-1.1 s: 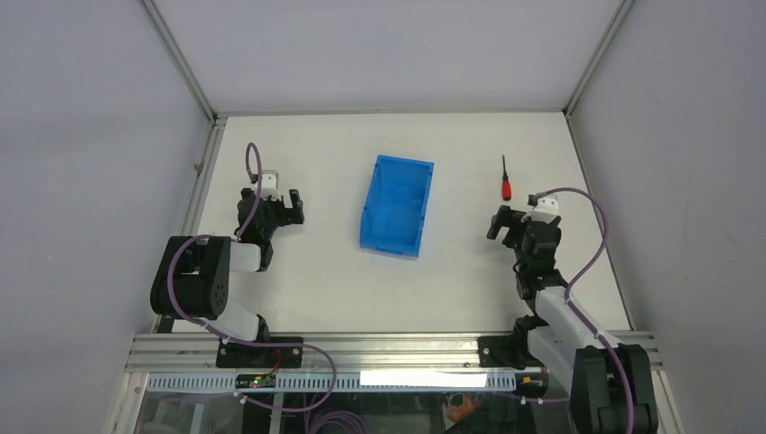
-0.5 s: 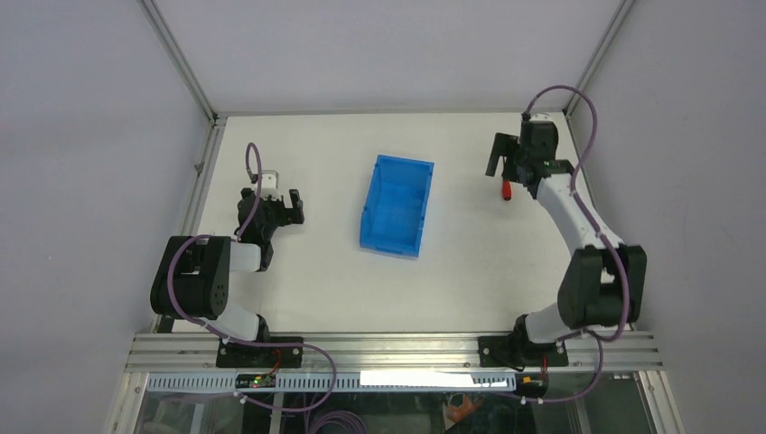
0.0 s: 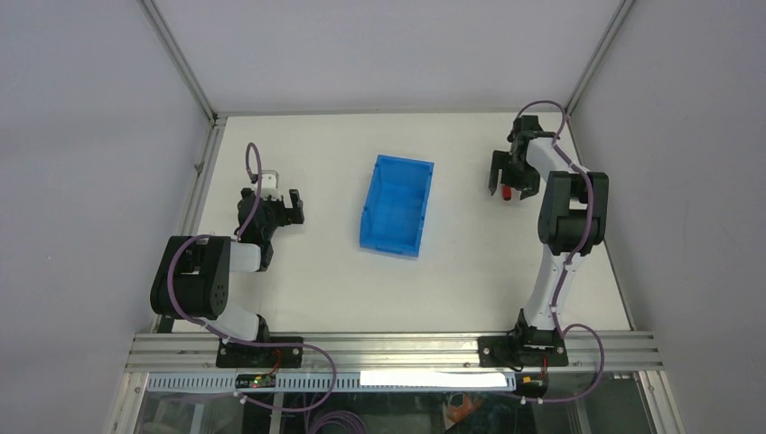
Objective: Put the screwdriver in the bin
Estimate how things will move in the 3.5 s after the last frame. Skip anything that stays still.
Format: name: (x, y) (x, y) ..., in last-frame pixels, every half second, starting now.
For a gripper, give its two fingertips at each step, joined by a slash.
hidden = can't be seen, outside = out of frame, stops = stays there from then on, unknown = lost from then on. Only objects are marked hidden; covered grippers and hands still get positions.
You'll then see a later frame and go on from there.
red-handled screwdriver: (505, 177) (505, 177) (526, 141) (456, 138) hidden hidden hidden (390, 212)
robot's right gripper: (493, 193)/(519, 197) (507, 196)/(509, 196) (520, 170)/(525, 171) (454, 171)/(459, 172) (395, 194)/(400, 193) (390, 225)/(395, 224) (389, 229)/(403, 229) (382, 176)/(417, 175)

